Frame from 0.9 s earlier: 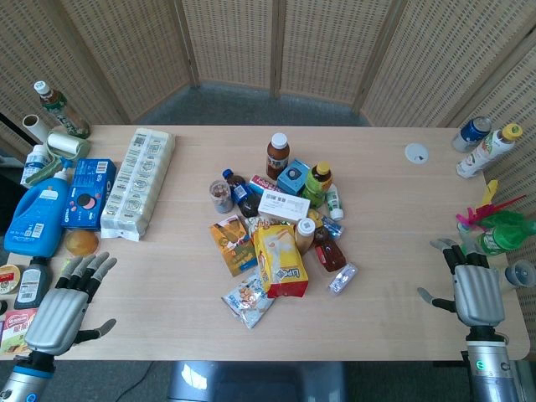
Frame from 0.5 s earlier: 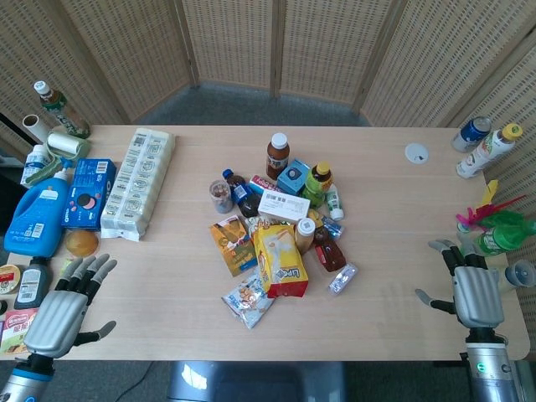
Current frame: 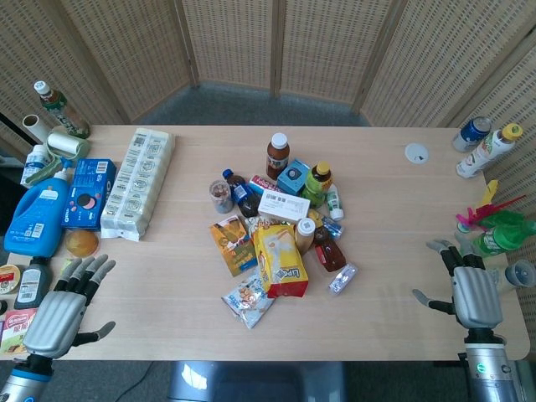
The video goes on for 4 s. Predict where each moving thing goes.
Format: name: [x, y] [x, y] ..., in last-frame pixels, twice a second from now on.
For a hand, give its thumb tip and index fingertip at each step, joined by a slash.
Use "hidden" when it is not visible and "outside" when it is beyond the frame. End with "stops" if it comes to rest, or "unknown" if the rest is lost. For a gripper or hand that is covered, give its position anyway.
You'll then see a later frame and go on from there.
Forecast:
beige drink bottle with white cap: [304, 236] [304, 236] [304, 236] [304, 236] [304, 236] [304, 235] [306, 233] [312, 231] [325, 222]
brown honey bottle with yellow cap: [327, 245] [327, 245] [327, 245] [327, 245] [327, 245] [325, 246] [324, 252] [326, 257] [327, 256]
left robot hand: [115, 323]/[115, 262] [118, 322]/[120, 261] [114, 322]/[114, 261] [113, 320]/[113, 260] [109, 320]/[108, 260] [105, 321]/[103, 260] [102, 321]/[99, 260] [103, 322]/[100, 260] [107, 322]/[105, 261]
right robot hand: [412, 291]/[426, 244] [374, 282]/[386, 232] [331, 255]/[340, 204] [313, 248]/[323, 201] [305, 249]/[313, 205] [297, 247]/[304, 205] [295, 243]/[301, 210] [302, 237]/[310, 213] [317, 226]/[327, 200]

